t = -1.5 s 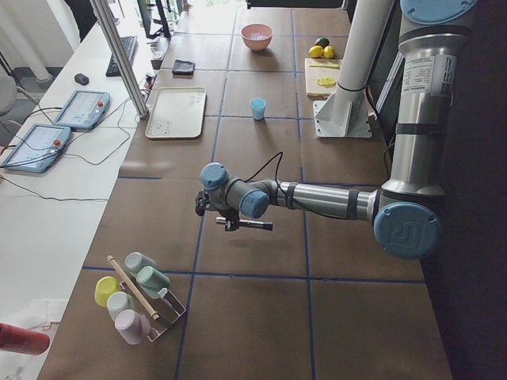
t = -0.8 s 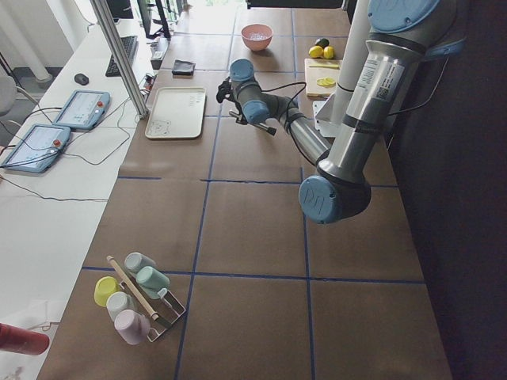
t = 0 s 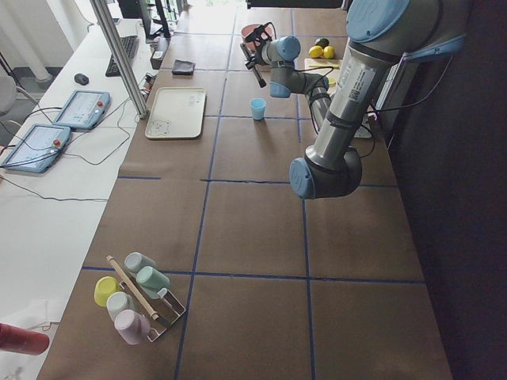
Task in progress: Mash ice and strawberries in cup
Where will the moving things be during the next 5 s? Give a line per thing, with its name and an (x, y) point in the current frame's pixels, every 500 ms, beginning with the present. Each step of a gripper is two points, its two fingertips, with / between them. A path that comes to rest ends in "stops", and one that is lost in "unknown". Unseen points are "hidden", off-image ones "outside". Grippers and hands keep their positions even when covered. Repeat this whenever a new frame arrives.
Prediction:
steel muddler with black tip: (253, 65) (254, 71) (256, 78) (257, 83) (258, 85) (259, 87) (254, 86) (248, 84) (237, 100) (223, 136) (224, 171)
robot's left gripper: (245, 62)/(250, 58) (250, 61)/(254, 58) (250, 71)/(253, 68) (251, 78)/(255, 76) (253, 83)/(257, 80) (254, 83)/(258, 80) (254, 70)/(258, 67) (248, 69)/(252, 67) (232, 92)/(236, 90) (216, 131)/(219, 129) (208, 171)/(211, 167)

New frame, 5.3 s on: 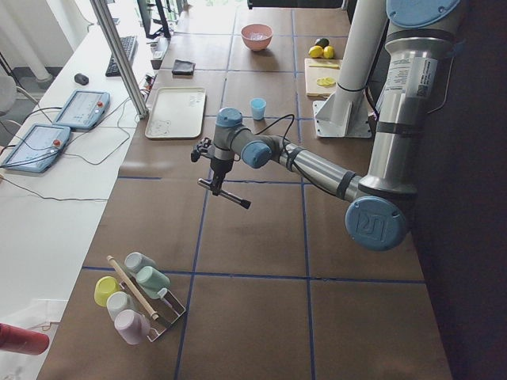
steel muddler with black tip: (224, 193) (231, 219) (236, 239) (236, 247) (237, 249) (238, 250) stops
robot's left gripper: (215, 195)/(217, 190) (228, 225)/(228, 220) (229, 247)/(230, 241) (230, 254)/(230, 248) (230, 255)/(231, 249) (231, 255)/(232, 249) (232, 257)/(233, 247) (231, 254)/(234, 235) (240, 234)/(243, 211) (236, 238)/(240, 213) (238, 244)/(242, 218)

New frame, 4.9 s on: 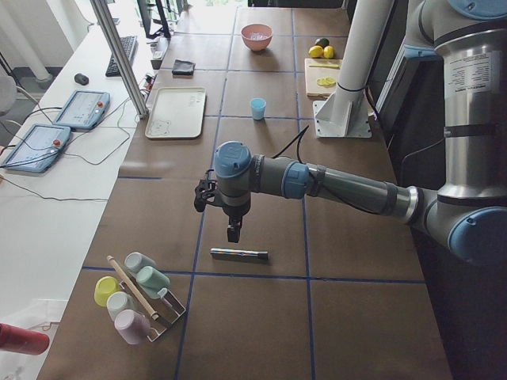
robot's left gripper: (236, 240)/(241, 214) (242, 265)/(246, 236) (231, 273)/(235, 244) (231, 271)/(233, 242) (229, 266)/(231, 237) (222, 263)/(227, 234) (217, 263)/(223, 235) (224, 269)/(230, 240) (235, 282)/(241, 253) (233, 280)/(237, 251) (231, 276)/(235, 247)
robot's right gripper: (253, 6)/outside (258, 6)/outside (264, 5)/outside (266, 6)/(264, 1) (266, 6)/(264, 1) (265, 5)/outside stops

